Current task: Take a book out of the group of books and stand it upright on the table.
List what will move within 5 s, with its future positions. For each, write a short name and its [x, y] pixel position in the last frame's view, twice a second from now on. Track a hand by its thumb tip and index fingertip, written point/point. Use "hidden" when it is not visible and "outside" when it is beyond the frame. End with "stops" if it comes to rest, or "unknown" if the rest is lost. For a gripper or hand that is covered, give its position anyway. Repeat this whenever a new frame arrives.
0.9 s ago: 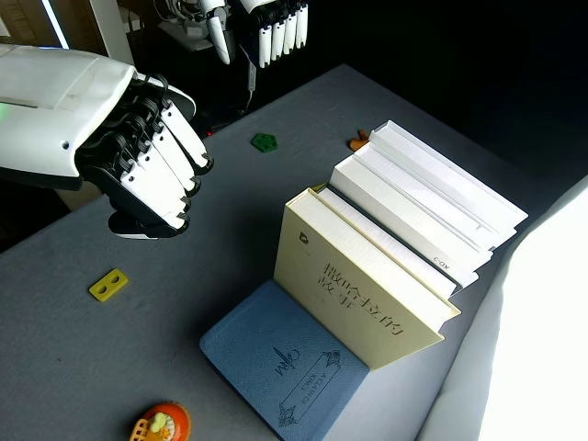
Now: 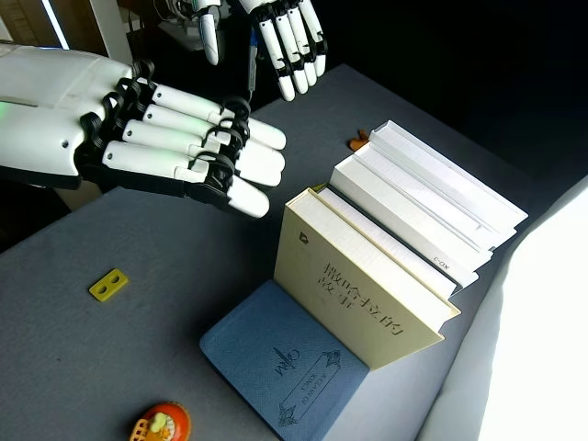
left white robot hand: [198, 129]/[283, 141] [204, 117]/[287, 128] [210, 106]/[291, 114] [192, 101]/[283, 105] [209, 104]/[284, 132] [225, 112]/[294, 144] [269, 119]/[352, 149] [304, 125]/[393, 159] [325, 126]/[409, 174] [332, 135]/[409, 200] [330, 144]/[402, 216]

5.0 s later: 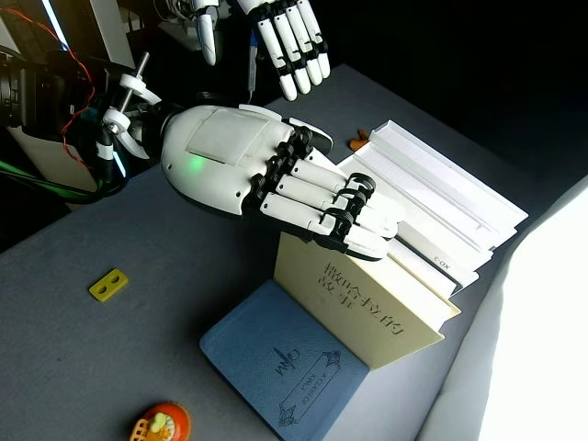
black hardcover book: [366, 268] [358, 259] [340, 238] [321, 218] [305, 204] [300, 211] [306, 238] [309, 253] stops
left white robot hand: [330, 144]/[402, 216] [318, 140]/[389, 196] [288, 115]/[353, 161] [262, 93]/[319, 137] [240, 83]/[295, 124] [227, 94]/[281, 135] [220, 122]/[271, 170] [210, 143]/[255, 191] [202, 121]/[252, 169] [197, 117]/[228, 165] [192, 120]/[198, 168]
right white robot hand: [211, 64]/[291, 99] [210, 64]/[290, 99] [210, 64]/[290, 99] [212, 64]/[292, 99] [227, 64]/[306, 95] [238, 64]/[316, 92] [240, 64]/[317, 90] [241, 64]/[318, 90] [239, 64]/[316, 91] [232, 65]/[297, 85] [224, 67]/[274, 77]

